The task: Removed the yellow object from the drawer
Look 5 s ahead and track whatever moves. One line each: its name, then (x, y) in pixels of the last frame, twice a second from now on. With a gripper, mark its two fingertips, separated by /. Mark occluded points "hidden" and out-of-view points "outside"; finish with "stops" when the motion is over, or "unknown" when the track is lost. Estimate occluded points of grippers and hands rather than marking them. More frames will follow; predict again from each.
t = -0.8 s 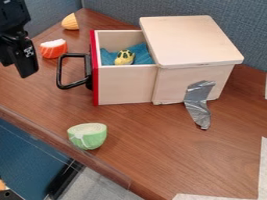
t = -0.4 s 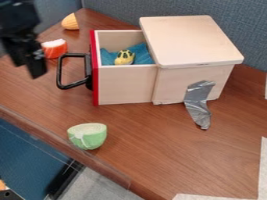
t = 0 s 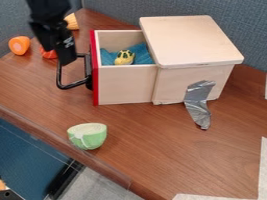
yellow toy turtle: (125, 58) (125, 58) (125, 58) (125, 58) (125, 58) (125, 58) (125, 58) (121, 58) (117, 51) (110, 38) (83, 24)
black robot gripper: (48, 50)/(68, 63) (75, 44)/(97, 56) (94, 41)/(117, 53) (101, 43)/(122, 55) (109, 45)/(129, 60) (112, 47)/(131, 63) (110, 51)/(129, 67) (109, 57)/(126, 70) (107, 51)/(124, 63) (102, 39)/(118, 49) (74, 27)/(90, 36)

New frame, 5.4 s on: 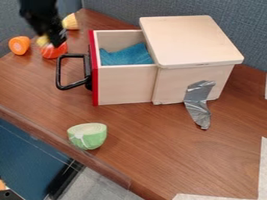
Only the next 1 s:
yellow toy turtle: (50, 34) (22, 65) (9, 71)
black robot gripper: (43, 35)/(59, 45) (13, 67)/(29, 76) (1, 71)/(17, 81)

